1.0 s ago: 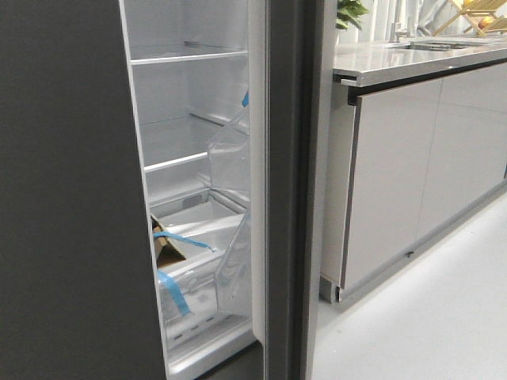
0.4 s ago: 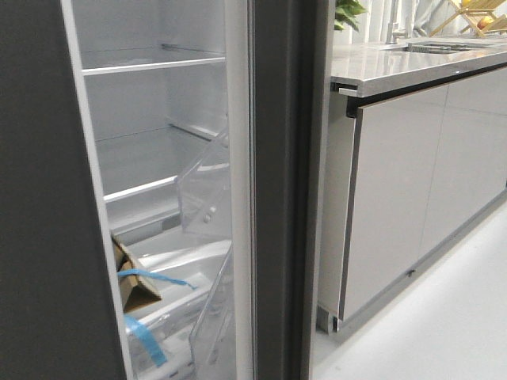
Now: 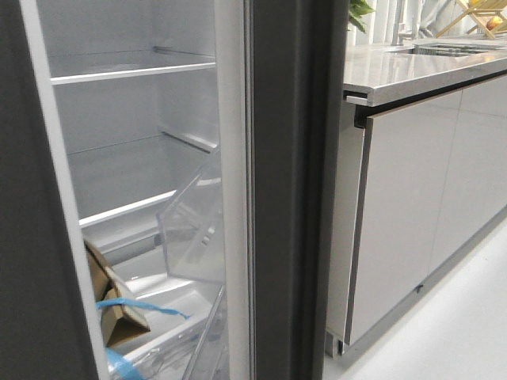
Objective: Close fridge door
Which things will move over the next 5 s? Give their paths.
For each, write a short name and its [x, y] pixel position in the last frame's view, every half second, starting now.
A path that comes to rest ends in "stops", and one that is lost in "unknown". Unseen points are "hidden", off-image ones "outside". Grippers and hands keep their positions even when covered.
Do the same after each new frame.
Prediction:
dark grey fridge door: [269, 192] [277, 192] [284, 193] [287, 193] [287, 193] [287, 193] [287, 193] [287, 193] [287, 193] [287, 193] [250, 192]

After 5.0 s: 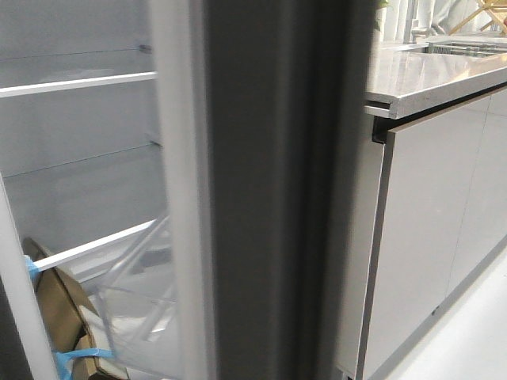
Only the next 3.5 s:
dark grey fridge door: [250, 192] [208, 184] [179, 184] stops

